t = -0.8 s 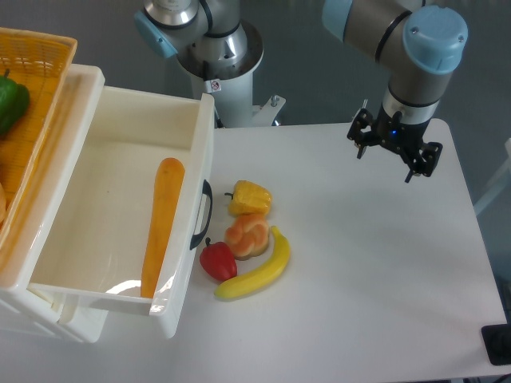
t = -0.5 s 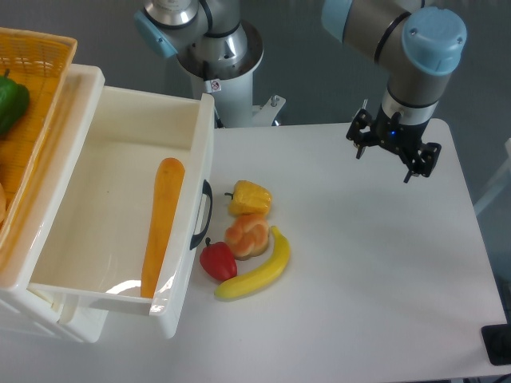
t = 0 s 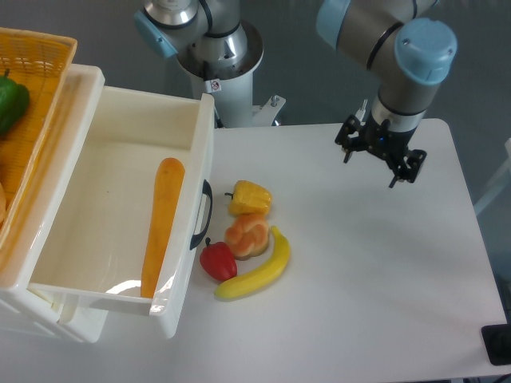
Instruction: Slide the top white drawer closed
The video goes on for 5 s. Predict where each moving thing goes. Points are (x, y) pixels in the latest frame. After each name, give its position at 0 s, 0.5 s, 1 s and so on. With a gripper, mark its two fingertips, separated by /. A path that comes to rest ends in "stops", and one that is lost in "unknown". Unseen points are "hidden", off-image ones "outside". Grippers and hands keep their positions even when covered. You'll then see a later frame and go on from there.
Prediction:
top white drawer with black handle: (125, 210) (125, 210) (125, 210) (125, 210) (125, 210) (125, 210) (125, 210) (125, 210) (121, 210) (117, 210) (113, 210)
long orange baguette: (161, 226) (161, 226) (161, 226) (161, 226) (161, 226) (161, 226) (161, 226) (161, 226) (158, 226) (153, 226) (149, 226)
gripper: (392, 181)/(350, 159) (380, 186)/(337, 167) (362, 195)/(326, 184) (323, 204)/(323, 204) (286, 215)/(286, 215) (254, 225)/(254, 225) (238, 222)/(238, 222) (232, 217)/(232, 217) (218, 214)/(218, 214) (209, 213)/(209, 213) (201, 213)/(201, 213)

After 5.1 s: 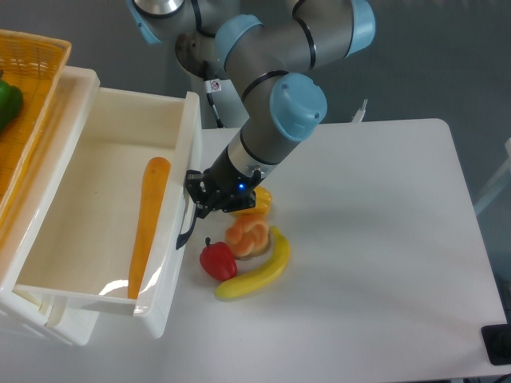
top white drawer with black handle: (112, 210) (105, 209) (96, 208) (77, 208) (60, 206) (44, 205) (27, 203) (19, 202) stops
long orange baguette: (148, 226) (141, 225) (133, 224) (113, 224) hidden hidden hidden hidden hidden hidden hidden
gripper: (200, 213)/(200, 213) (193, 212)/(193, 212) (186, 211)/(186, 211) (167, 211)/(167, 211) (145, 209)/(145, 209) (130, 206)/(130, 206) (116, 206)/(116, 206) (108, 207)/(108, 207) (103, 209)/(103, 209) (159, 219)/(110, 204) (271, 216)/(222, 213)

